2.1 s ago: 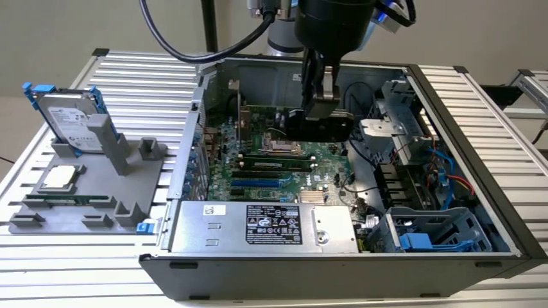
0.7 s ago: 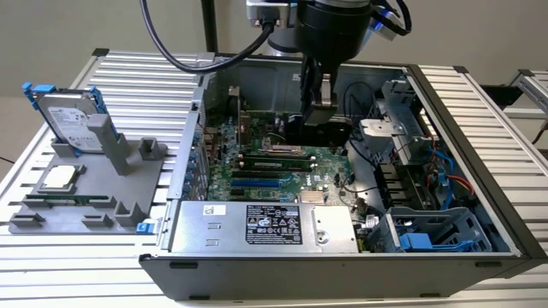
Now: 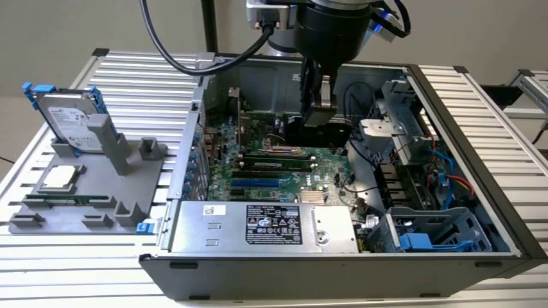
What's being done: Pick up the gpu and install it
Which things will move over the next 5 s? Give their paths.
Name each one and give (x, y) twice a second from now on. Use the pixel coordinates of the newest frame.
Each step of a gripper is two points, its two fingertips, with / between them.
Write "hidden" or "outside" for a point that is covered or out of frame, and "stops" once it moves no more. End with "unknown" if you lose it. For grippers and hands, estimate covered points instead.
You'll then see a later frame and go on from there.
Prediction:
graphics card with black cooler: (293, 130) (292, 131) (292, 133) (291, 136) (290, 138) (289, 140) (289, 140) (289, 141) (288, 143) (286, 144) (285, 146)
gripper: (305, 129)/(305, 129) (305, 129)/(305, 129) (305, 131)/(305, 131) (304, 134)/(304, 134) (302, 137)/(302, 137) (300, 140)/(300, 140) (300, 140)/(300, 140) (300, 141)/(300, 141) (300, 142)/(300, 142) (299, 144)/(299, 144) (296, 146)/(296, 146)

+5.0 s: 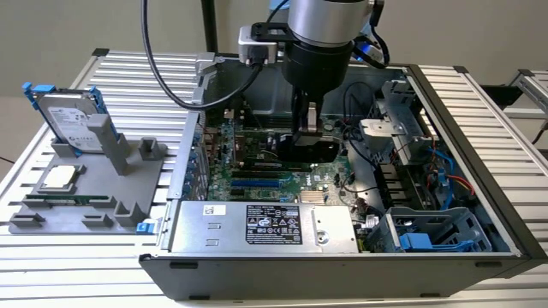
graphics card with black cooler: (285, 146) (284, 149) (283, 152) (283, 153) (283, 153) (283, 153) (280, 155) (277, 156) (273, 158) (270, 160) (266, 161)
gripper: (296, 146)/(296, 146) (294, 149)/(294, 149) (293, 152)/(293, 152) (292, 153)/(292, 153) (292, 153)/(292, 153) (292, 153)/(292, 153) (292, 153)/(292, 153) (291, 156)/(291, 156) (287, 158)/(287, 158) (281, 160)/(281, 160) (277, 161)/(277, 161)

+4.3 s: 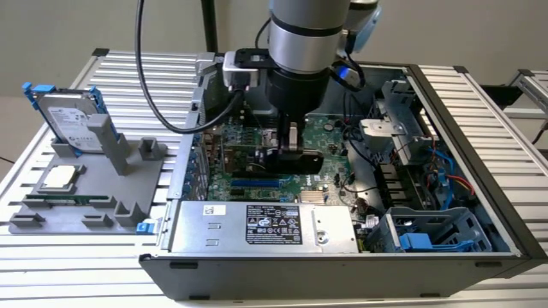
graphics card with black cooler: (271, 159) (267, 160) (264, 161) (260, 162) (256, 163) (254, 164) (253, 165) stops
gripper: (283, 159)/(283, 159) (278, 161)/(278, 161) (274, 162)/(274, 162) (270, 162)/(270, 162) (267, 163)/(267, 163) (264, 164)/(264, 164) (264, 165)/(264, 165) (262, 166)/(262, 166) stops

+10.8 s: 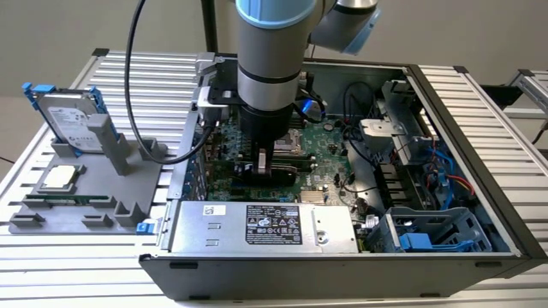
gripper: (258, 176)/(258, 176) (258, 176)/(258, 176) (258, 177)/(258, 177) (258, 179)/(258, 179) (258, 179)/(258, 179) (258, 179)/(258, 179) (258, 179)/(258, 179) (258, 176)/(258, 181) (260, 149)/(259, 190) (260, 141)/(259, 182) (259, 165)/(259, 165)

